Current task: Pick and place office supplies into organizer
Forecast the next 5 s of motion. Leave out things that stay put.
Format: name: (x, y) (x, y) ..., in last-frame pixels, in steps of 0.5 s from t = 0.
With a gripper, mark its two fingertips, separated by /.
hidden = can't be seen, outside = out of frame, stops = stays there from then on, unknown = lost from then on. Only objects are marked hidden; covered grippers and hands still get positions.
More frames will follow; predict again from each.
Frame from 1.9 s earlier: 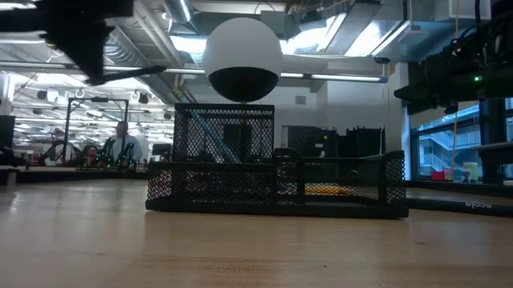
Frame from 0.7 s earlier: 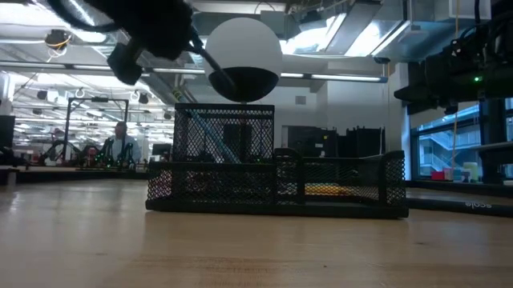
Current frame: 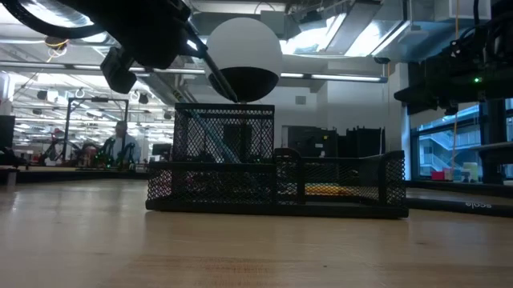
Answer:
black pen: (212, 66) (215, 89) (219, 112) (221, 136) (222, 150) stops
robot's left gripper: (204, 49)/(202, 52) (210, 64)/(208, 67) (211, 82)/(209, 85) (217, 80)/(208, 89) (231, 46)/(227, 61) outside outside (87, 9)/outside (1, 102)/(4, 93) (15, 141)/(16, 131) (16, 148)/(19, 136)

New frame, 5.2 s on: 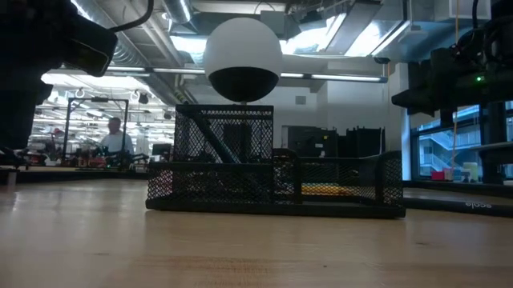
black binder clip: hidden hidden hidden (1, 194) (38, 180) (99, 158) (160, 135) (185, 145) (183, 175) (186, 185) (187, 186)
robot's left gripper: (18, 147)/(20, 136) (3, 159)/(6, 149) outside outside (48, 165)/(48, 165) (151, 115)/(151, 115) (175, 118)/(175, 117) (183, 126)/(183, 126) (183, 164)/(183, 164) (188, 116)/(185, 110) (177, 92)/(177, 90)

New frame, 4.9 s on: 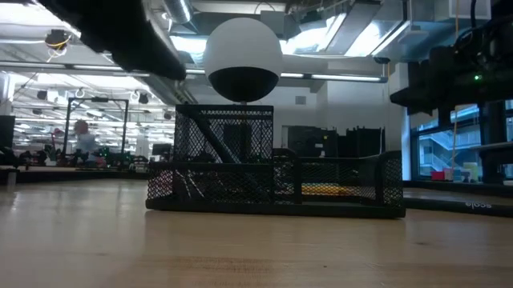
black binder clip: (187, 186) (187, 186) (187, 186) (187, 186) (187, 186) (187, 186) (187, 186) (187, 186) (191, 188) (198, 191) (200, 191)
pink sticky note pad: (170, 185) (170, 185) (170, 185) (170, 185) (170, 185) (170, 185) (170, 185) (175, 186) (165, 190) (57, 196) (43, 201)
black mesh desk organizer: (271, 170) (271, 170) (271, 170) (271, 170) (271, 170) (271, 170) (271, 170) (271, 170) (281, 168) (288, 167) (289, 166)
robot's left gripper: (184, 79)/(183, 76) (153, 128)/(154, 130) (158, 122)/(161, 125) (152, 134)/(157, 136) (167, 158)/(171, 158) (170, 164)/(172, 164) (168, 190)/(169, 190) (174, 198)/(175, 197) (139, 210)/(140, 210) outside outside
robot's right gripper: (389, 104)/(389, 106) (385, 93)/(385, 95) (385, 84)/(385, 86) (384, 98)/(384, 99) (384, 102)/(384, 103) (384, 102)/(384, 103) (384, 102)/(384, 103) (384, 104)/(384, 106) (386, 120)/(386, 122) stops

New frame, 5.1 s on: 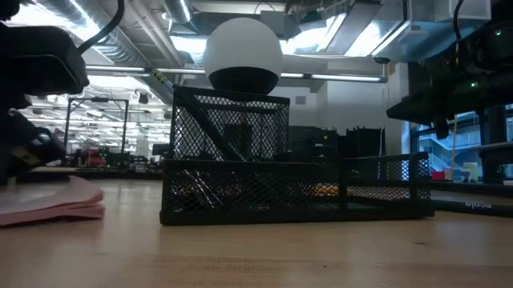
pink sticky note pad: (45, 202) (50, 209) (41, 210) (24, 213) (16, 214) (11, 213) (11, 213) (21, 211) (22, 212) (26, 212) (30, 212)
robot's right gripper: (385, 118)/(386, 120) (387, 32)/(386, 34) (318, 11)/(317, 12) outside outside outside (11, 85)/(20, 89) outside/(10, 101) (14, 117)/(23, 119) (33, 139)/(40, 139) (33, 149)/(39, 146)

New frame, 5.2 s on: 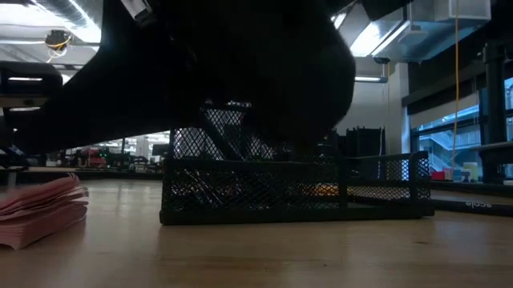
pink sticky note pad: (31, 212) (29, 218) (28, 222) (31, 221) (33, 219) (34, 216) (39, 214) (35, 123) (80, 56) (164, 45) (247, 35)
robot's left gripper: outside outside outside outside outside (6, 202)/outside outside outside outside outside (236, 29)/(236, 30)
robot's right gripper: (36, 156)/(40, 152) (12, 228)/(17, 218) (55, 260)/(58, 251) (52, 273)/(56, 264) (51, 274)/(55, 265) (49, 274)/(53, 264) (44, 260)/(50, 252) outside outside outside (333, 58)/(332, 62)

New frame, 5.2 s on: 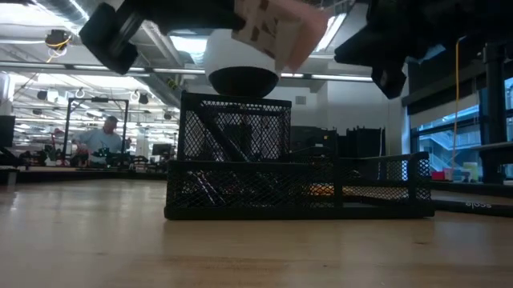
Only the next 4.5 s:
pink sticky note pad: (281, 30) (297, 32) (300, 50) (306, 34) (314, 19) (320, 13) (321, 9) (319, 13) (320, 27) (326, 53)
robot's left gripper: (245, 21)/(244, 22) (261, 22)/(260, 23) (271, 45)/(270, 46) (277, 22)/(277, 24) (283, 5)/(282, 7) (288, 3)/(287, 5) (287, 8)/(287, 10) (287, 10)/(286, 12) (288, 8)/(285, 18) (277, 14)/(276, 24)
robot's right gripper: (336, 61)/(335, 65) (334, 62)/(333, 70) (329, 56)/(324, 84) (332, 42)/(324, 77) (334, 29)/(325, 68) (330, 23)/(320, 64) (328, 17)/(319, 53) (326, 28)/(323, 41) (325, 29)/(324, 31) (331, 56)/(331, 57)

